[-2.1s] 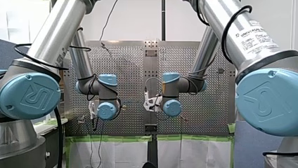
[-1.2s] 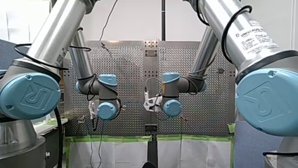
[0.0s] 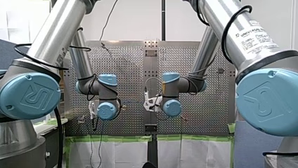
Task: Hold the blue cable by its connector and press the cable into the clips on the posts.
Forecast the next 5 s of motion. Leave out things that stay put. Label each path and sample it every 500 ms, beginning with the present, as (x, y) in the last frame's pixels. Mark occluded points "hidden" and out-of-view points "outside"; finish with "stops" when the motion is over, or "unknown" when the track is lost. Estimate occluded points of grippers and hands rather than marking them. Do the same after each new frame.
blue cable: (102, 129) (102, 129) (102, 129) (102, 129) (102, 129) (102, 129) (102, 129) (102, 133) (101, 136) (100, 134) (99, 131)
robot's left gripper: (117, 102) (117, 102) (117, 102) (117, 102) (117, 102) (117, 102) (118, 105) (117, 116) (116, 123) (116, 123) (112, 116)
robot's right gripper: (159, 100) (159, 100) (159, 100) (159, 100) (159, 100) (159, 100) (159, 99) (159, 99) (154, 105) (154, 116) (154, 108)

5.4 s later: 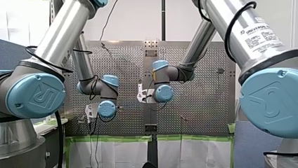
blue cable: (99, 129) (99, 122) (99, 115) (101, 108) (106, 103) (96, 97) (86, 93) (87, 95) (88, 96) stops
robot's left gripper: (112, 107) (113, 91) (109, 75) (104, 59) (96, 47) (86, 39) (89, 37) (91, 45) (92, 46) (93, 45) (94, 48)
robot's right gripper: (152, 97) (150, 76) (151, 60) (147, 63) (142, 57) (140, 47) (141, 46) (140, 45) stops

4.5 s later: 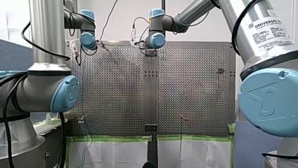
robot's left gripper: (93, 45) (94, 48) (93, 48) (93, 47) (93, 52) (93, 46) (92, 48) (92, 47) (93, 46) (94, 46) (92, 49)
robot's right gripper: (140, 44) (140, 44) (138, 44) (139, 44) (141, 46) (144, 49) stops

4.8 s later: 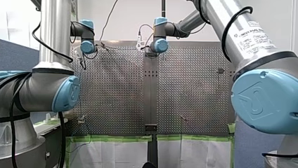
blue cable: (84, 97) (84, 97) (88, 97) (91, 98) (92, 98) (92, 98) (92, 98) (92, 98) (92, 98) (92, 98) (104, 105)
robot's left gripper: (94, 47) (93, 50) (92, 49) (96, 47) (99, 40) (100, 43) stops

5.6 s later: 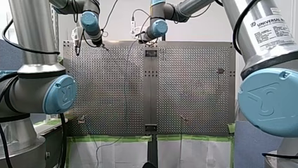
blue cable: (123, 115) (112, 113) (101, 112) (112, 118) (108, 117) (109, 117) (106, 117) (109, 117) (109, 117) (108, 118) (110, 118)
robot's left gripper: (98, 42) (101, 44) (104, 48) (108, 52) (113, 58) (115, 56) (119, 59) (121, 59) (122, 59) (124, 59) (126, 59)
robot's right gripper: (140, 39) (139, 44) (140, 46) (141, 46) (142, 46) (142, 46) (143, 46) (143, 47) (145, 47) stops

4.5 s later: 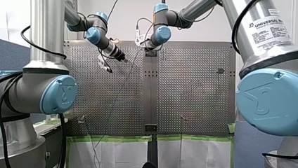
blue cable: (108, 118) (110, 118) (109, 118) (110, 118) (109, 118) (109, 118) (109, 118) (109, 118) (107, 116) (104, 114) (103, 111)
robot's left gripper: (124, 59) (126, 59) (130, 58) (133, 63) (134, 60) (136, 59) (136, 63) (135, 63) (132, 59) (127, 53) (121, 51)

